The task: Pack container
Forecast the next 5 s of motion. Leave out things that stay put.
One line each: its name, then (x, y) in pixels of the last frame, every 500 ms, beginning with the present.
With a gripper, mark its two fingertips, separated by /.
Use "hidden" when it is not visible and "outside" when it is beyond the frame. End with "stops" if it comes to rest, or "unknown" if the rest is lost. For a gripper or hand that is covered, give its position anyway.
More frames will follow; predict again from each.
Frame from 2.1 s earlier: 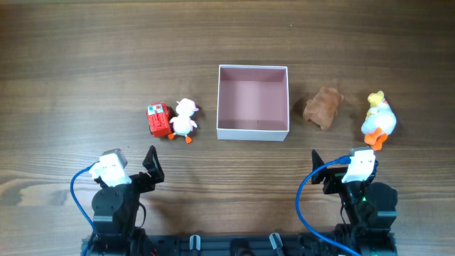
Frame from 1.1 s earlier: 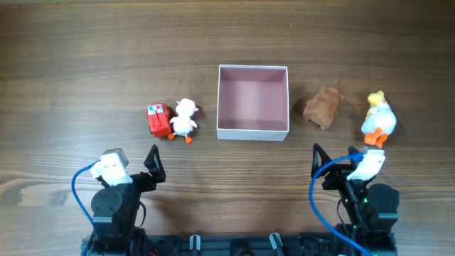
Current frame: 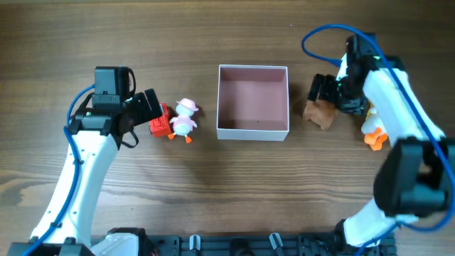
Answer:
brown plush animal: (323, 107) (317, 91) (292, 90) (261, 93) (237, 95) (237, 95) (237, 95) (239, 95) stops
white plush duck with yellow hat: (379, 119) (379, 119) (379, 119) (379, 119) (378, 119) (376, 119) (311, 91) (266, 88) stops
robot's left gripper: (119, 114)/(153, 103) (119, 114)/(153, 103) (119, 114)/(153, 103) (119, 114)/(153, 103) (118, 114)/(153, 103) (118, 114)/(153, 103) (118, 114)/(153, 103) (118, 114)/(153, 103) (118, 114)/(153, 103) (135, 113)/(167, 102) (142, 122)/(172, 112)
robot's right gripper: (310, 97)/(341, 108) (313, 95)/(324, 98) (236, 86)/(249, 85) (220, 92)/(251, 90) (343, 81)/(379, 99) (365, 114)/(386, 132) (317, 85)/(325, 88) (258, 94)/(279, 96) (273, 75)/(309, 74) (354, 91)/(380, 116) (354, 91)/(379, 116)

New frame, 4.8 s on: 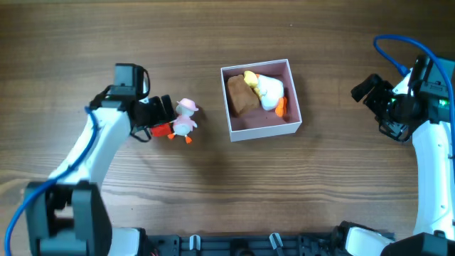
white box with pink interior: (261, 100) (261, 100) (261, 100) (261, 100) (261, 101) (260, 102) (259, 103) (259, 103) (259, 103) (260, 105) (264, 112)
white plush duck with yellow hat: (267, 92) (267, 92) (267, 92) (267, 92) (267, 92) (266, 92) (265, 93) (265, 93) (265, 93) (268, 95) (278, 102)
red toy truck: (159, 119) (159, 119) (159, 119) (180, 93) (226, 95) (254, 119) (248, 125) (248, 125) (248, 125) (248, 126) (245, 128)
small duck with pink hat: (183, 119) (183, 119) (183, 119) (183, 119) (182, 119) (182, 119) (182, 116) (184, 107) (237, 78) (275, 111) (277, 132)
robot's left gripper: (140, 123)/(171, 113) (136, 125)/(167, 116) (148, 130)/(171, 126) (150, 119)/(169, 116) (242, 95)/(255, 112) (240, 95)/(257, 124) (165, 122)/(195, 124) (178, 123)/(179, 123) (246, 82)/(246, 82) (269, 113)/(269, 113) (256, 86)/(281, 110)

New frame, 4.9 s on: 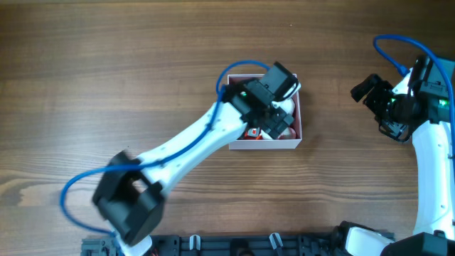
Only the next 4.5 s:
robot's left gripper: (258, 97)/(283, 123) (152, 95)/(178, 91) (118, 100)/(154, 86) (118, 100)/(154, 86) (118, 100)/(154, 86) (118, 100)/(154, 86) (102, 120)/(143, 110) (124, 156)/(157, 150) stops
robot's right gripper: (353, 91)/(379, 116) (353, 91)/(379, 116) (353, 91)/(379, 116) (353, 132)/(396, 141) (326, 151)/(361, 155) stops

